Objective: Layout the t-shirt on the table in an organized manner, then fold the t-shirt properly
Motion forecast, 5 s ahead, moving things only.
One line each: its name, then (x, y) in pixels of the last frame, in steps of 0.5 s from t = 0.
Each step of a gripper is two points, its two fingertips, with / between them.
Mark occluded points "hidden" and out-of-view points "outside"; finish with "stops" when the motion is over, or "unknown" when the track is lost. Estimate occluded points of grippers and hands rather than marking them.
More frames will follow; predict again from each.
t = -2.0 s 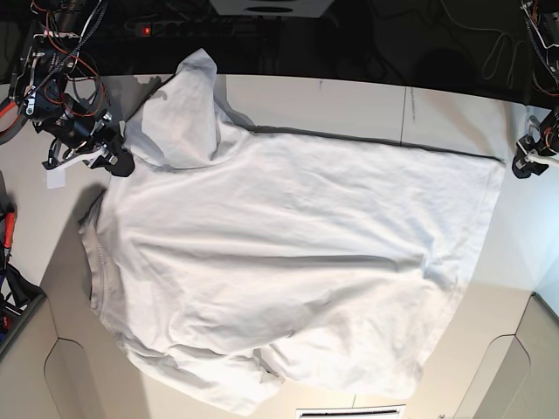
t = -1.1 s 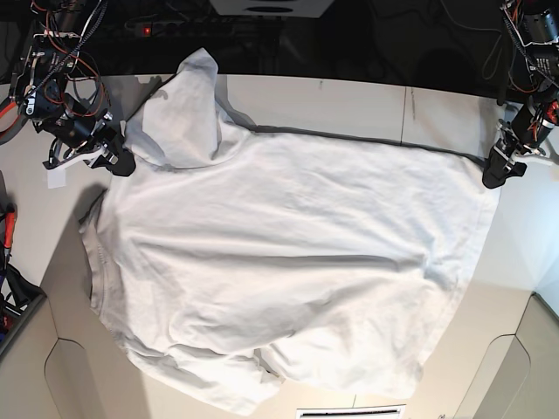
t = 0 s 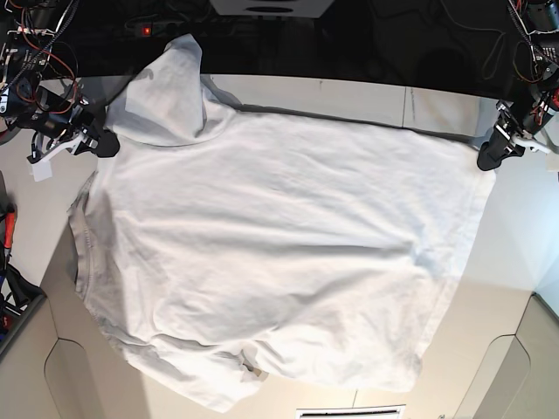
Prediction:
white t-shirt: (270, 230) (276, 221) (281, 211) (280, 209) (278, 222) (267, 242) (263, 253) stops
robot's left gripper: (485, 157)/(484, 159) (516, 122)/(515, 124) (508, 116)/(507, 118) (507, 115)/(507, 116) (517, 154)/(517, 155) (490, 221)/(488, 222) (493, 235)/(490, 236) (493, 235)/(491, 235) (497, 232)/(489, 235) (500, 229)/(491, 232) (511, 242)/(503, 246)
robot's right gripper: (108, 155)/(107, 154) (115, 136)/(113, 135) (108, 128)/(107, 128) (110, 118)/(108, 117) (97, 170)/(95, 169) (90, 227)/(88, 226) (88, 239)/(85, 238) (83, 235)/(81, 234) (82, 241)/(68, 235) (69, 279)/(54, 274) (86, 297)/(86, 297)

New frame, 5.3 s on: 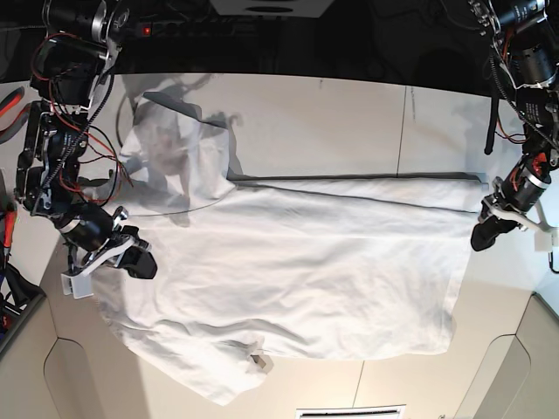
robot's left gripper: (477, 241)/(476, 241) (447, 220)/(446, 220) (452, 215)/(451, 215) (452, 215)/(451, 215) (452, 215)/(451, 215) (480, 256)/(479, 256) (478, 259)/(478, 259) (478, 260)/(471, 262) (470, 259)/(463, 261) stops
robot's right gripper: (141, 277)/(141, 277) (136, 253)/(136, 253) (115, 241)/(115, 241) (97, 227)/(97, 227) (52, 224)/(52, 224) (38, 249)/(37, 249) (47, 219)/(47, 219) (91, 156)/(76, 147) (131, 141)/(119, 132) (164, 135)/(163, 135) (188, 223)/(188, 223)

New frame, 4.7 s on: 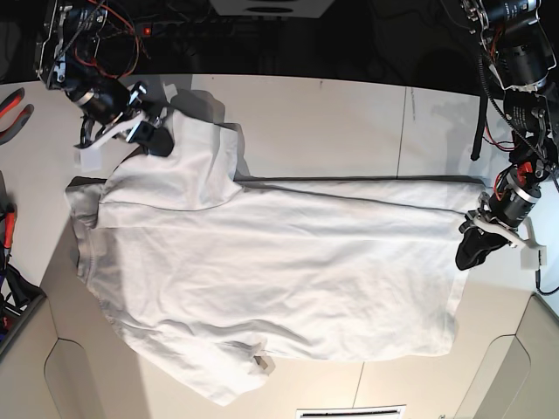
white t-shirt: (266, 258) (268, 261) (270, 265) (273, 269) (273, 269) (273, 269) (273, 269) (273, 265) (270, 251) (288, 216) (288, 209)
robot's left gripper: (469, 259)/(461, 261) (467, 257)/(459, 259) (466, 256)/(459, 257) (466, 255)/(459, 257) (460, 258)/(459, 258) (434, 237)/(433, 237) (441, 217)/(440, 217) (433, 194)/(432, 194) (436, 165)/(435, 165) (472, 127)/(471, 127) (467, 157)/(467, 157)
robot's right gripper: (161, 163)/(160, 163) (198, 266)/(197, 266) (174, 285)/(162, 284) (168, 325)/(166, 324) (128, 278)/(127, 278) (106, 252)/(106, 252) (110, 215)/(110, 215) (105, 195)/(105, 195) (105, 160)/(105, 160) (121, 120)/(121, 120) (117, 147)/(117, 147)

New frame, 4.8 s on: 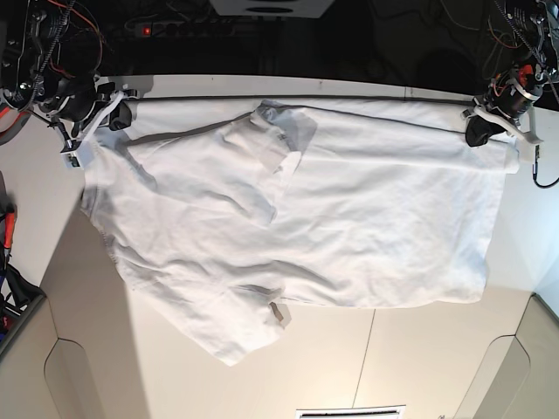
robot's left gripper: (467, 137)/(466, 137) (470, 171)/(469, 171) (477, 182)/(469, 182) (489, 215)/(476, 215) (489, 214)/(475, 214) (498, 223)/(485, 225) (522, 274)/(513, 284) (495, 254)/(485, 266) (496, 262)/(484, 273) (510, 251)/(501, 263) (491, 254)/(482, 267)
robot's right gripper: (120, 129)/(120, 129) (115, 170)/(115, 170) (113, 222)/(103, 223) (98, 300)/(74, 294) (115, 276)/(93, 269) (110, 271)/(109, 271) (110, 272)/(110, 271) (112, 274)/(112, 273) stops

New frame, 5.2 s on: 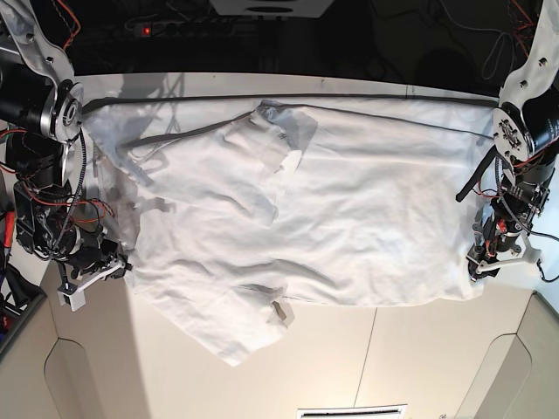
robot's left gripper: (483, 256)/(475, 270) (478, 259)/(470, 269) (465, 277)/(465, 278) (486, 259)/(480, 265) (493, 243)/(483, 248) (510, 240)/(489, 253) (480, 247)/(463, 265) (462, 254)/(458, 258) (463, 264)/(462, 265) (483, 261)/(482, 262) (498, 260)/(496, 260)
robot's right gripper: (116, 276)/(115, 276) (116, 276)/(115, 276) (116, 279)/(116, 279) (116, 297)/(115, 297) (110, 288)/(109, 288) (113, 277)/(112, 276) (113, 277)/(112, 277) (113, 277)/(112, 277) (112, 283)/(112, 283) (101, 287)/(100, 287) (96, 274)/(95, 274)

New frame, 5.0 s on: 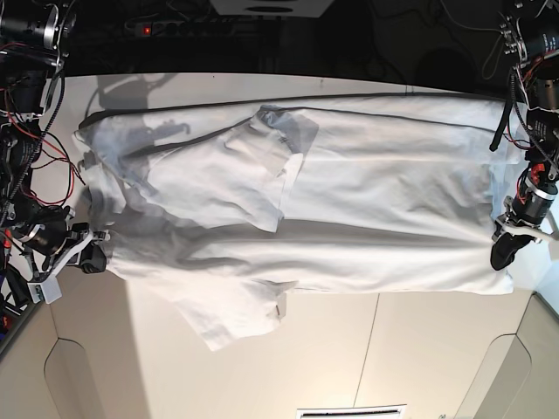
white t-shirt: (294, 203) (300, 196) (306, 188) (308, 187) (309, 187) (310, 187) (314, 184) (309, 174) (302, 165) (291, 160) (288, 159)
robot's left gripper: (498, 260)/(496, 260) (525, 232)/(523, 232) (512, 224)/(511, 225) (512, 225)/(511, 226) (512, 225)/(511, 226) (512, 225)/(511, 226) (512, 226)/(511, 227) (522, 221)/(521, 222) (513, 194)/(512, 195) (492, 176)/(491, 177) (503, 177)/(494, 181)
robot's right gripper: (96, 274)/(95, 274) (82, 250)/(81, 250) (83, 243)/(81, 242) (132, 280)/(114, 279) (174, 284)/(158, 282) (159, 284)/(158, 284) (161, 253)/(159, 253) (105, 218)/(103, 218) (106, 183)/(104, 183) (95, 177)/(93, 177) (92, 184)/(76, 185)

